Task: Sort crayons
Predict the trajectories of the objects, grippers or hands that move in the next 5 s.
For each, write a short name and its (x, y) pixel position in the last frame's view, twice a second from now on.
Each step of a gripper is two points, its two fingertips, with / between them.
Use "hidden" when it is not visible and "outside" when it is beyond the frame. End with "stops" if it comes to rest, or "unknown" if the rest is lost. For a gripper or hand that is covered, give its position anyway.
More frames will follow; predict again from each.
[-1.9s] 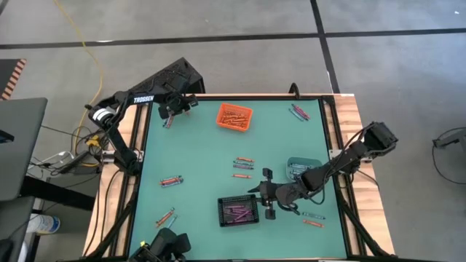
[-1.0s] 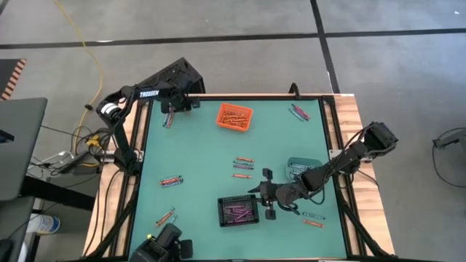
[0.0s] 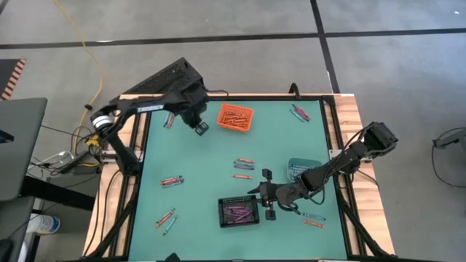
robot's left gripper: (197, 125)/(197, 125) (226, 120)/(226, 120) (231, 118)/(232, 119) (228, 109)/(229, 115) (221, 101)/(223, 108) (198, 127)/(199, 134) (200, 158)/(199, 166) (202, 169)/(201, 177) (197, 158)/(198, 166) (190, 153)/(191, 160) (190, 155)/(190, 162)
robot's right gripper: (248, 200)/(248, 194) (247, 199)/(247, 193) (248, 200)/(248, 194) (248, 200)/(248, 194) (249, 200)/(248, 193) (243, 195)/(244, 189) (275, 207)/(277, 201) (313, 238)/(315, 232) (283, 209)/(284, 203) (247, 167)/(248, 161) (245, 160)/(246, 155)

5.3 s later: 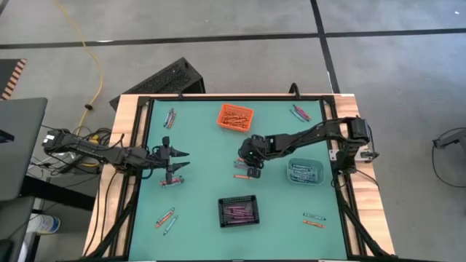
orange crayon: (245, 160) (246, 160) (246, 159) (245, 153) (238, 128) (237, 114) stops
robot's left gripper: (189, 155)/(190, 162) (189, 155)/(190, 162) (188, 157)/(189, 164) (187, 157)/(188, 164) (189, 158)/(190, 165) (189, 157)/(190, 164) (189, 157)/(190, 164) (189, 158)/(189, 165) (186, 166)/(186, 173) (176, 169)/(177, 176) (175, 171)/(176, 178)
robot's right gripper: (245, 161)/(246, 156) (246, 162)/(246, 157) (251, 161)/(251, 161) (244, 154)/(245, 154) (235, 124)/(235, 123) (239, 114)/(239, 114) (238, 115)/(239, 113) (240, 130)/(241, 127) (255, 180)/(255, 178) (254, 206)/(254, 203) (253, 206)/(253, 203)

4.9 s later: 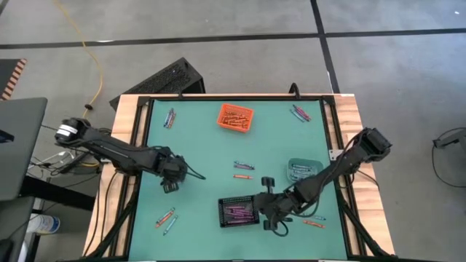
robot's left gripper: (174, 169)/(175, 176) (176, 172)/(177, 179) (177, 170)/(177, 177) (181, 169)/(181, 176) (174, 164)/(175, 171) (173, 166)/(173, 173) (172, 170)/(172, 174) (178, 167)/(178, 168) (209, 168)/(209, 169) (207, 171)/(207, 172) (212, 169)/(212, 170)
robot's right gripper: (253, 206)/(253, 203) (253, 205)/(253, 202) (252, 205)/(252, 202) (252, 205)/(252, 202) (253, 205)/(253, 202) (253, 205)/(253, 202) (253, 205)/(253, 202) (250, 205)/(250, 202) (232, 202)/(232, 198) (220, 183)/(221, 175) (217, 178)/(217, 164)

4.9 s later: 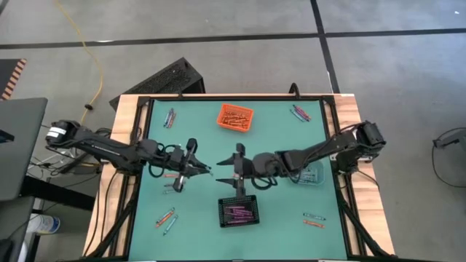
teal crayon: (207, 170) (213, 168) (214, 168) (238, 172) (262, 175) hidden hidden hidden hidden (302, 172) (302, 172)
robot's left gripper: (210, 169)/(210, 170) (218, 167)/(218, 168) (219, 167)/(218, 168) (220, 167)/(218, 174) (212, 174)/(211, 183) (215, 174)/(214, 183) (215, 174)/(214, 183) (215, 174)/(214, 183) (212, 175)/(211, 184) (203, 138)/(204, 146) (166, 105)/(173, 108)
robot's right gripper: (217, 178)/(218, 164) (216, 177)/(217, 163) (217, 172)/(217, 168) (222, 175)/(222, 175) (269, 178)/(269, 177) (300, 177)/(300, 176) (309, 171)/(309, 171) (308, 173)/(309, 169) (314, 177)/(315, 174) (282, 187)/(283, 184) (268, 185)/(268, 182)

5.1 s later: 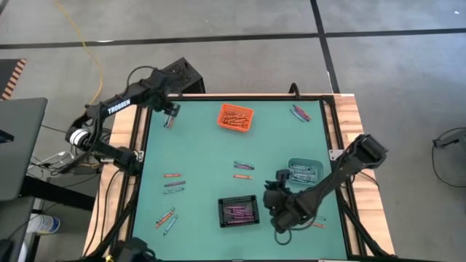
teal crayon: (167, 119) (167, 119) (167, 119) (167, 119) (165, 119) (164, 119) (166, 119) (171, 120) (174, 121) (175, 120) (208, 133)
purple crayon: (169, 117) (169, 117) (169, 117) (169, 117) (169, 118) (176, 123) (184, 129) (190, 134) (195, 138) stops
teal crayon: (170, 120) (170, 120) (170, 120) (170, 120) (171, 121) (182, 126) (197, 134) (209, 140) (219, 146) (225, 149) (228, 151)
orange crayon: (172, 121) (172, 121) (172, 121) (172, 121) (173, 121) (184, 129) (197, 138) (208, 146) (217, 153) (222, 158) (225, 159)
robot's left gripper: (164, 107)/(171, 110) (168, 111)/(174, 114) (164, 111)/(168, 114) (165, 111)/(169, 114) (165, 112)/(169, 115) (166, 114)/(169, 117) (166, 112)/(170, 115) (166, 117)/(170, 119) (172, 121)/(173, 121) (173, 122)/(173, 122) (201, 119)/(201, 119)
robot's right gripper: (266, 184)/(266, 181) (261, 186)/(261, 183) (260, 187)/(260, 184) (260, 188)/(260, 185) (260, 189)/(261, 186) (261, 191)/(261, 187) stops

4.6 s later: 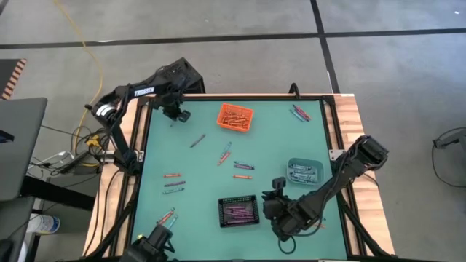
teal crayon: (175, 120) (216, 136) (239, 150) (236, 152) (236, 152) (236, 153) (236, 154) (235, 153) (234, 153) (237, 153) (248, 158)
teal crayon: (226, 150) (229, 151) (232, 152) hidden hidden hidden hidden hidden hidden hidden (247, 160)
robot's left gripper: (176, 120)/(176, 120) (212, 122)/(212, 122) (245, 155)/(245, 155) (237, 148)/(237, 149) (240, 142)/(241, 150) (241, 146)/(242, 153) (243, 147)/(244, 155) (237, 146)/(239, 153) (233, 150)/(234, 155) (233, 153)/(233, 154) (250, 157)/(250, 157)

